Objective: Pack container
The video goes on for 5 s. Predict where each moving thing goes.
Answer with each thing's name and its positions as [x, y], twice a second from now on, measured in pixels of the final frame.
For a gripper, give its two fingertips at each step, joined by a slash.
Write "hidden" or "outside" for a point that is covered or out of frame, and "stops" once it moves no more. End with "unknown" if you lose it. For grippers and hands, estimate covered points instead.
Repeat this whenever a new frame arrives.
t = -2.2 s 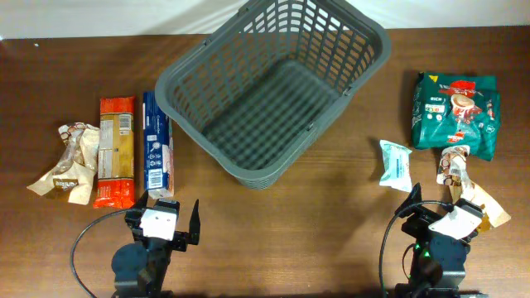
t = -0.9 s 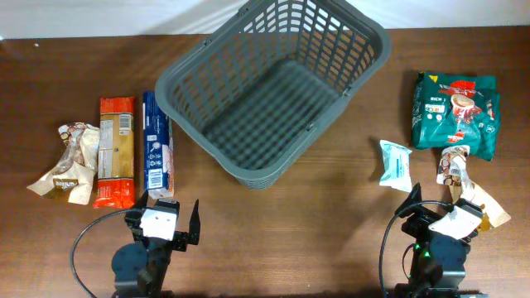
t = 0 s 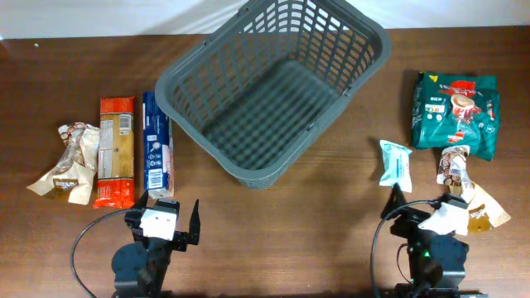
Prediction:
grey plastic basket: [272, 89] [272, 89] [272, 89] [272, 89] [271, 89] [261, 83] [258, 74] [262, 65] [268, 61] stops
robot's right gripper: [397, 185]/[435, 197] [390, 174]/[433, 179] [391, 57]/[439, 53] [365, 32]/[403, 16] [346, 37]/[376, 24] [353, 37]/[360, 36] [356, 60]/[360, 61] [357, 75]/[361, 77] [358, 75]/[363, 78] [357, 64]/[385, 73] [413, 22]/[468, 21]

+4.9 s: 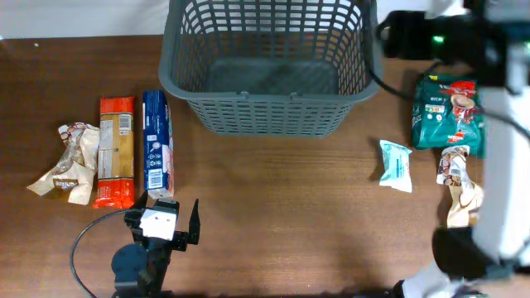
green coffee bag: [455, 114] [455, 114] [454, 114] [447, 106] [443, 92] [449, 91] [448, 97] [446, 96] [440, 93] [454, 78] [473, 57]
robot's right gripper: [384, 29]/[427, 28] [481, 53]/[525, 67] [487, 115]/[518, 134] [442, 124]/[464, 135] [454, 123]/[454, 123] outside [495, 67]/[523, 86] [458, 103]/[480, 119] [456, 107]/[456, 107] [470, 74]/[470, 75] [493, 51]/[493, 52]

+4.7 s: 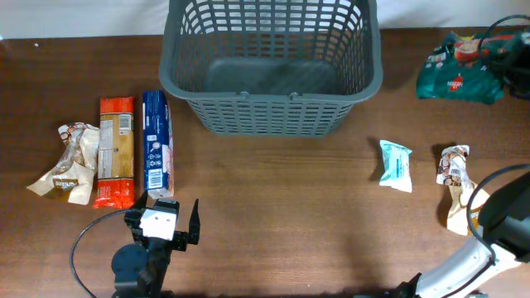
green coffee bag: [465, 69] [479, 50] [474, 21] [344, 23] [302, 56] [304, 73] stops
crumpled beige snack bag: [470, 192] [470, 192] [470, 192] [470, 192] [470, 192] [470, 192] [470, 192] [470, 192] [448, 174] [363, 124] [278, 74]
robot's right gripper: [487, 59]/[487, 59] [507, 37]/[507, 37] outside outside [308, 40]/[312, 40] [371, 2]/outside [459, 134]/[496, 140] [449, 180]/[477, 180] [461, 140]/[461, 140] outside [258, 3]/[258, 3]

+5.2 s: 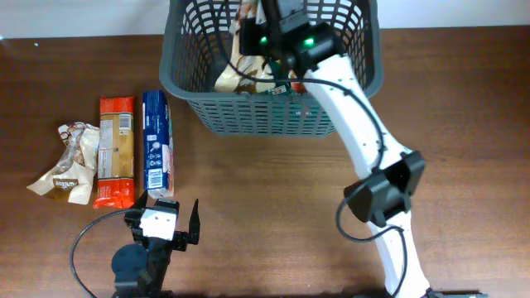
crumpled beige snack bag: [243, 54] [234, 71] [226, 84] stops
small light teal packet: hidden hidden [396, 166] [396, 166] [397, 159] [386, 120] [310, 42] [255, 38] [248, 75] [255, 76] [255, 76]
robot's right gripper: [242, 37]/[242, 37] [234, 51]/[256, 48] [496, 7]/[528, 19] [394, 139]/[417, 147] [386, 164]/[402, 169] [422, 90]/[423, 91] outside [251, 40]/[252, 40] [232, 55]/[268, 53] outside [469, 63]/[507, 90]

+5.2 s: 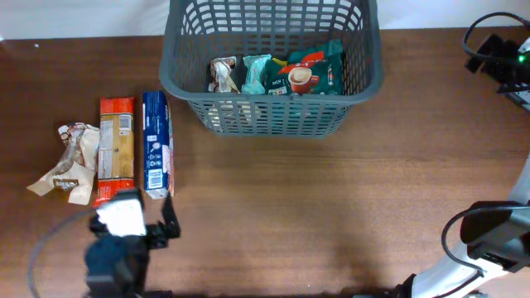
blue tissue multipack: [158, 144] [158, 144] [143, 118] [117, 75] [126, 49] [188, 48] [250, 46] [268, 47] [258, 50] stops
robot's left gripper: [118, 200]/[167, 194] [120, 148]/[167, 142] [138, 174]/[176, 168] [150, 166]/[155, 165] [73, 41]/[82, 42] [211, 6]/[214, 15] [240, 31]/[241, 42] outside/[193, 29] [40, 85]/[95, 85] [94, 136]/[132, 133] [120, 147]/[128, 147]

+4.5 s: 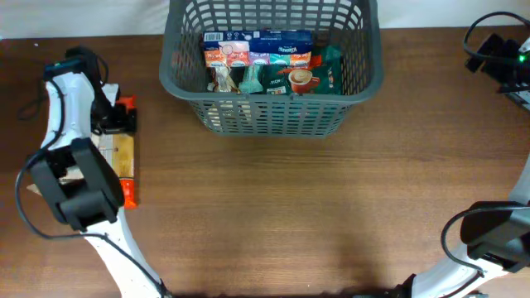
orange spaghetti pack: [116, 152] [114, 150] [101, 92] [123, 17] [270, 32] [265, 78] stops
crumpled beige snack bag: [69, 165] [68, 162] [66, 161] [65, 160] [65, 160] [65, 160] [66, 160] [69, 160] [72, 160] [140, 117] [207, 74]
robot's left gripper: [94, 136]/[132, 133] [120, 147]/[128, 147] [102, 96]/[104, 96] outside [267, 40]/[267, 43] [238, 16]/[257, 61] [49, 50]/[105, 72] [54, 143]/[87, 143] [81, 152]/[81, 152] [59, 57]/[59, 57] [235, 7]/[235, 8]

